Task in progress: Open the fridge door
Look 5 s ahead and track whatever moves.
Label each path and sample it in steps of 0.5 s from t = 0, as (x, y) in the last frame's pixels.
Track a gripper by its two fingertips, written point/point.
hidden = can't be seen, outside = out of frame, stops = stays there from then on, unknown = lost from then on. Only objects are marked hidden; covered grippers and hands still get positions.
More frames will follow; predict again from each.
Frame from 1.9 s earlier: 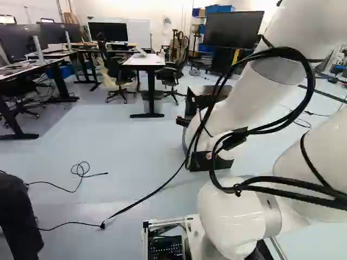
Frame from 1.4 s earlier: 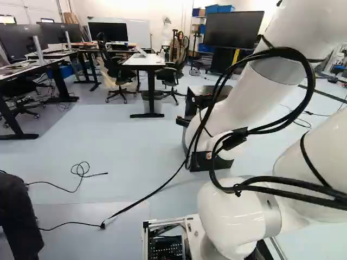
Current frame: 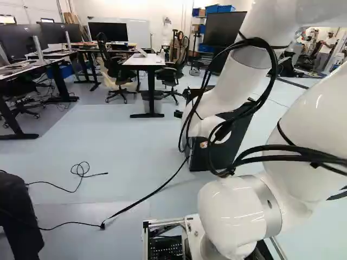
robot gripper: (191, 92)/(215, 93) (188, 89)/(211, 90) (187, 87)/(209, 88) (187, 88)/(208, 89) (187, 89)/(207, 91) (187, 90)/(206, 92) (187, 93)/(204, 96) (186, 95)/(202, 99) (187, 97)/(200, 103) (188, 98)/(198, 106) (191, 97)/(201, 106)

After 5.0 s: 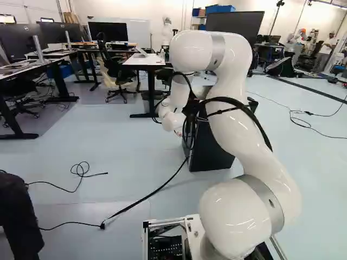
black mini fridge door: (220, 136) (220, 136) (220, 136) (220, 136) (224, 142) (230, 147) (237, 150) (242, 152) (243, 152) stops
black strap: (151, 195) (151, 195) (151, 195) (151, 195) (150, 196) (151, 194) (154, 193) (157, 194) (159, 196) (161, 198) (163, 200)
robot gripper: (191, 97)/(201, 106) (195, 97)/(203, 106) (199, 99)/(205, 107) (203, 102)/(207, 108) (212, 110)/(216, 115) (222, 119)/(227, 123) (232, 126)/(236, 130) (237, 131)/(242, 135) (237, 135)/(242, 139) (236, 138)/(243, 142) (235, 138)/(242, 143)

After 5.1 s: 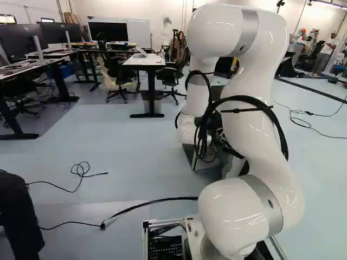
black mini fridge door: (246, 153) (246, 153) (246, 153) (246, 153) (247, 153) (248, 153) (253, 154) (260, 154) (268, 155) (272, 154) (273, 154)
black strap: (163, 200) (163, 200) (163, 200) (163, 200) (163, 200) (163, 200) (171, 205) (182, 212) (193, 218) (200, 219) (201, 219)
black power cord: (52, 229) (52, 229) (52, 229) (52, 229) (52, 229) (52, 229) (53, 228) (55, 228) (58, 229) stops
robot gripper: (234, 138)/(242, 142) (233, 132)/(241, 137) (234, 127)/(242, 132) (238, 121)/(246, 127) (245, 119)/(254, 124) (255, 118)/(263, 123) (264, 118)/(272, 123) (274, 118)/(282, 124) (284, 119)/(292, 125) (291, 121)/(299, 126) (292, 122)/(300, 127)

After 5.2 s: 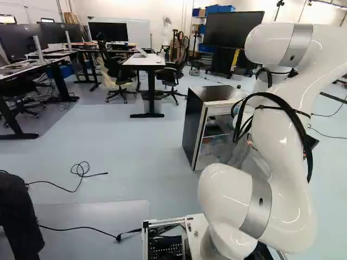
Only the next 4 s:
robot gripper: (292, 122)/(300, 127) (289, 123)/(297, 128) (284, 125)/(293, 130) (282, 124)/(291, 129) (277, 120)/(286, 126) (264, 111)/(276, 118) (245, 104)/(261, 110) (225, 98)/(246, 102) (209, 97)/(232, 99)

